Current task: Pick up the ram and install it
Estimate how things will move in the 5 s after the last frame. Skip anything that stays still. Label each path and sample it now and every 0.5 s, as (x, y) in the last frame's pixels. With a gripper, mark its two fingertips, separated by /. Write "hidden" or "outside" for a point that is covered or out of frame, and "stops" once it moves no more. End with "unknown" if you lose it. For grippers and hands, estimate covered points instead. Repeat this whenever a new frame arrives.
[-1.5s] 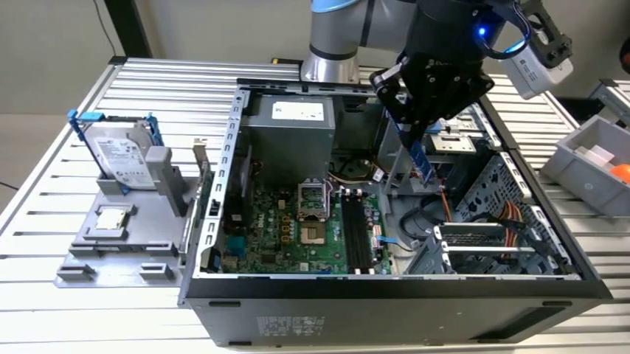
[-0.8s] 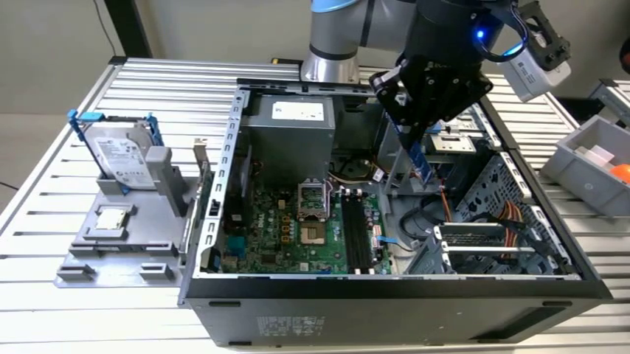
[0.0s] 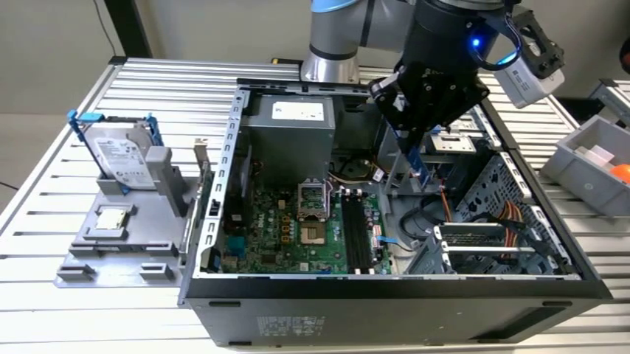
blue RAM stick: (411, 156) (409, 159) (408, 162) (407, 164) (406, 166) (405, 168) (405, 169) (404, 171) stops
gripper: (406, 149)/(406, 149) (406, 152)/(406, 152) (405, 154)/(405, 154) (404, 156)/(404, 156) (403, 158)/(403, 158) (403, 159)/(403, 159) (402, 161)/(402, 161) (401, 162)/(401, 162) stops

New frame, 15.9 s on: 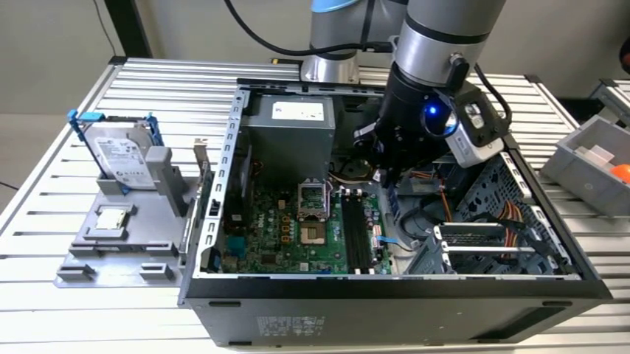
blue RAM stick: (390, 191) (389, 192) (387, 193) (386, 196) (385, 198) (385, 199) (385, 200) (384, 203) (384, 205) (383, 208) (382, 211)
gripper: (387, 183)/(387, 183) (386, 184)/(386, 184) (385, 186)/(385, 186) (384, 188)/(384, 188) (383, 190)/(383, 190) (382, 191)/(382, 191) (382, 193)/(382, 193) (382, 195)/(382, 195) (381, 198)/(381, 198) stops

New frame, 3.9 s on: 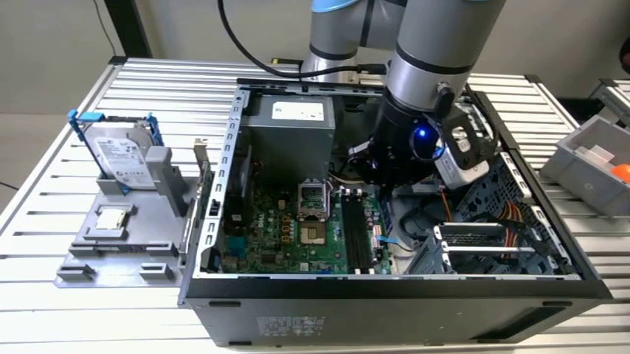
blue RAM stick: (384, 205) (383, 207) (382, 210) (381, 213) (381, 215) (380, 217) (380, 220) (379, 221) stops
gripper: (381, 197)/(381, 197) (381, 200)/(381, 200) (380, 202)/(380, 202) (380, 205)/(380, 205) (379, 207)/(379, 207) (378, 210)/(378, 210) (378, 212)/(378, 212) (377, 214)/(377, 214) stops

